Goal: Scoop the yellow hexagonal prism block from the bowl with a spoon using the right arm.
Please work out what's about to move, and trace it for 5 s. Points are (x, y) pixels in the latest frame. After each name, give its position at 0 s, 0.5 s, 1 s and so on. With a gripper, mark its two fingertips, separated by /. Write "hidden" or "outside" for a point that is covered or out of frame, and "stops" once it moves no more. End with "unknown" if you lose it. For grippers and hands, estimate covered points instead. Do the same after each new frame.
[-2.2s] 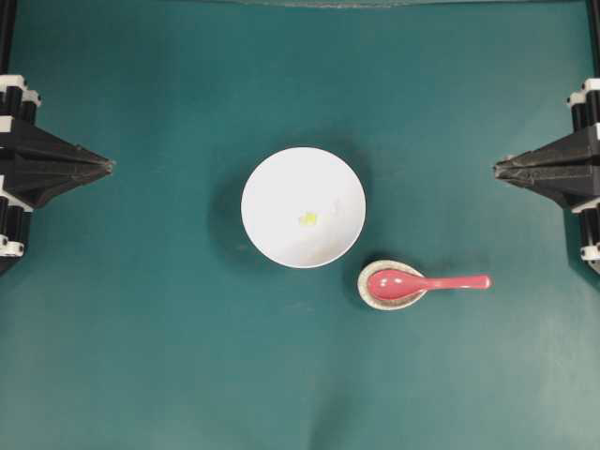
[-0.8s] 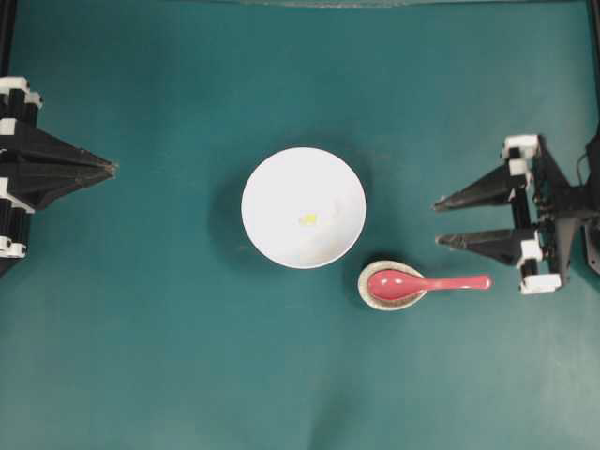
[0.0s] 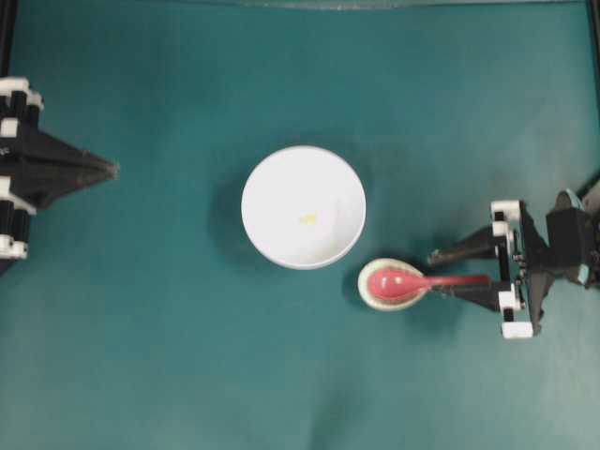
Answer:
red spoon: (422, 284) (422, 284) (422, 284) (422, 283) (420, 279) (415, 266) (398, 227) (373, 200) (353, 197) (345, 204) (342, 206)
robot's right gripper: (440, 300)/(437, 248) (444, 303)/(442, 253) (443, 311)/(440, 262) (444, 312)/(440, 262) (442, 303)/(440, 270) (443, 286)/(441, 251) (418, 241)/(418, 205) (395, 209)/(396, 175) (370, 208)/(371, 175) (363, 211)/(363, 179) (362, 215)/(364, 184)

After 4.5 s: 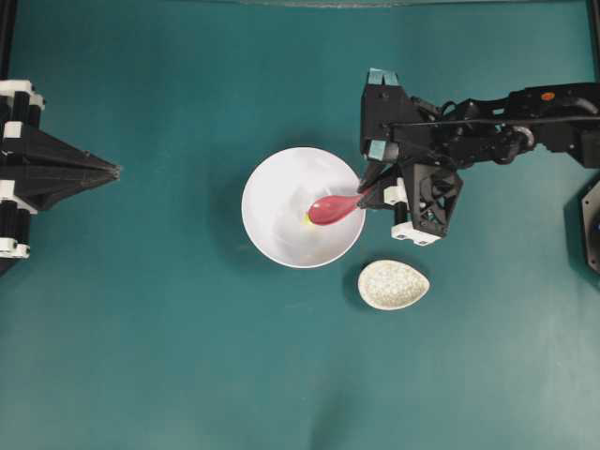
red spoon: (344, 204) (342, 206) (332, 204) (316, 198) (305, 194) (311, 195) (332, 207) (340, 213) (341, 217) (326, 219) (309, 214)
yellow hexagonal block: (309, 218) (304, 220) (299, 221) (292, 221) (292, 220) (293, 219) (292, 219) (292, 219) (292, 219) (289, 215) (281, 205)
robot's right gripper: (362, 212)/(363, 180) (362, 215)/(364, 184) (347, 213)/(349, 182) (328, 207)/(331, 177) (319, 202)/(323, 171) (324, 198)/(326, 164) (354, 217)/(358, 186) (361, 221)/(365, 190) (358, 225)/(362, 195) (344, 229)/(349, 199) (322, 222)/(326, 191)

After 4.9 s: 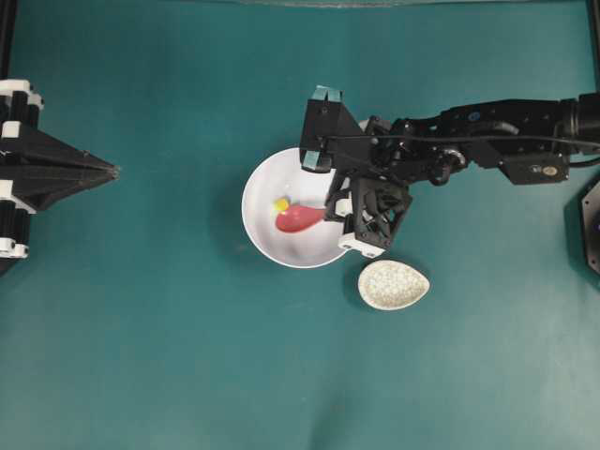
red spoon: (308, 216) (309, 208) (309, 200) (325, 204) (341, 208) (341, 209) (326, 206) (304, 203) (295, 200) (292, 197) (302, 170)
yellow hexagonal block: (281, 205) hidden hidden hidden (305, 208) (301, 208) (291, 207) (270, 205) (264, 203) (263, 200) (267, 169)
robot's right gripper: (325, 224)/(330, 193) (313, 214)/(317, 183) (328, 209)/(331, 176) (361, 218)/(363, 186) (363, 214)/(365, 182) (362, 217)/(364, 186) (341, 212)/(343, 181) (318, 213)/(321, 182) (307, 207)/(310, 176) (305, 206)/(308, 174) (314, 195)/(318, 162)

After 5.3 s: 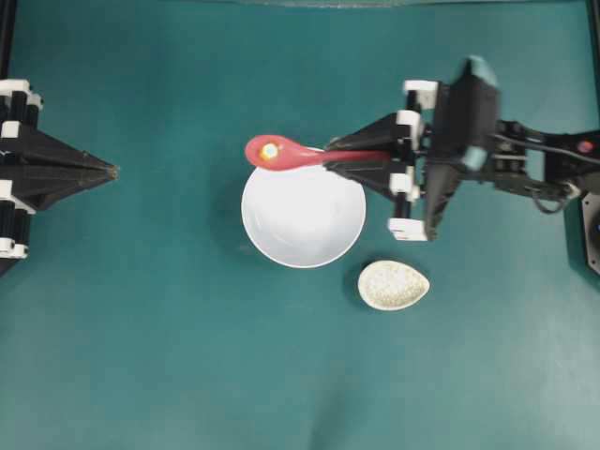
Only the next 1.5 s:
red spoon: (307, 155) (323, 152) stops
yellow hexagonal block: (270, 151) (294, 150) stops
robot's right gripper: (330, 176)/(336, 138) (348, 173)/(353, 134) (347, 176)/(353, 137) unknown

